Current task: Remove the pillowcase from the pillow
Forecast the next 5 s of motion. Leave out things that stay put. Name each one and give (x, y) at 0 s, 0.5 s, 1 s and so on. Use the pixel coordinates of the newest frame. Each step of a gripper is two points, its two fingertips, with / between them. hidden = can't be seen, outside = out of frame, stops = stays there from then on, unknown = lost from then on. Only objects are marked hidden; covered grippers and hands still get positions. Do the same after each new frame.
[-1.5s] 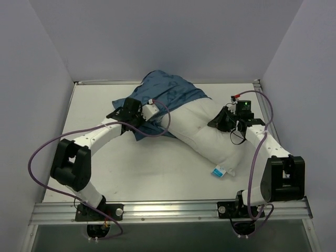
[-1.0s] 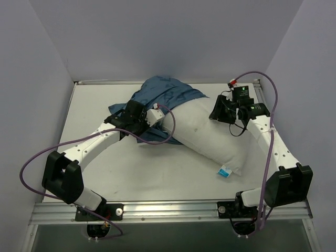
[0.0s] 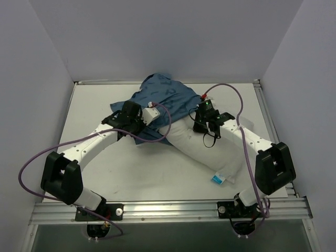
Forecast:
blue pillowcase: (159, 104) (157, 107) (155, 109) (155, 109) (158, 109) (155, 108) (143, 111) (139, 119) (146, 124) (155, 122) (162, 118)
white pillow: (197, 126) (190, 127) (183, 129) (183, 129) (184, 128) (184, 126) (175, 125) (174, 126) (182, 127) (188, 124) (192, 121)
robot's left gripper: (138, 132)/(138, 132) (118, 122)/(118, 122) (110, 123)/(121, 136) (101, 115)/(111, 125) (116, 109)/(121, 114) (116, 107)/(116, 107) (104, 113)/(104, 113) (115, 129)/(115, 129) (120, 134)/(120, 135) (110, 141)/(122, 153) (111, 138)/(123, 149)
robot's right gripper: (194, 129)/(194, 129) (195, 130)/(195, 130) (195, 133)/(195, 133) (195, 132)/(195, 132) (197, 131)/(197, 131) (200, 129)/(200, 129) (201, 126)/(201, 126) (207, 126)/(207, 126) (190, 116)/(190, 116) (193, 128)/(193, 128) (198, 124)/(198, 124)

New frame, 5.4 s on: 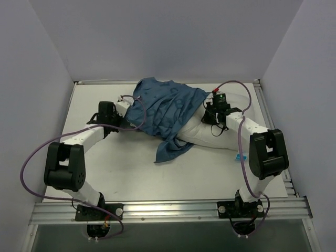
blue pillowcase: (166, 114) (155, 106) (142, 100) (128, 98) (118, 103) (119, 105) (123, 106) (133, 99) (130, 93) (95, 99) (77, 116)
white pillow: (195, 118) (188, 114) (176, 109) (160, 107) (150, 110) (151, 111) (154, 113) (164, 107) (173, 105) (196, 109) (214, 111)
robot's left gripper: (117, 125)/(117, 125) (93, 112)/(93, 112) (77, 82)/(77, 82) (78, 76)/(78, 76) (80, 81)/(80, 81) (78, 81)/(78, 81) (78, 81)/(78, 81) (67, 82)/(67, 82) (53, 67)/(53, 67) (4, 54)/(4, 54) (83, 66)/(83, 66)
robot's right gripper: (202, 121)/(202, 121) (203, 121)/(203, 121) (201, 121)/(201, 121) (198, 117)/(207, 118) (177, 124)/(194, 117) (153, 119)/(168, 110) (159, 124)/(159, 123) (185, 115)/(186, 115) (201, 113)/(201, 113) (230, 118)/(230, 118) (232, 115)/(232, 115)

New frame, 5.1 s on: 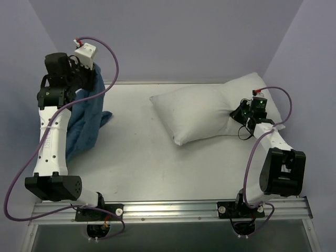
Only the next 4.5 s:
blue pillowcase: (84, 120) (107, 131) (120, 144) (122, 144) (124, 145) (124, 145) (146, 148) stops
white pillow: (213, 110) (205, 102) stops
robot's left gripper: (96, 77)/(96, 77) (113, 81)/(113, 81) (112, 114)/(124, 126) (91, 138)/(94, 157) (80, 132)/(76, 151) (79, 131)/(77, 150) (84, 121)/(91, 141) (75, 131)/(94, 136) (75, 130)/(95, 130) (76, 132)/(96, 132)
robot's right gripper: (230, 114)/(230, 114) (210, 104)/(210, 104) (198, 98)/(213, 102) (203, 97)/(220, 100) (198, 101)/(215, 103) (143, 151)/(154, 146) (183, 146)/(183, 146) (172, 130)/(189, 126) (246, 109)/(263, 119) (247, 108)/(264, 118)

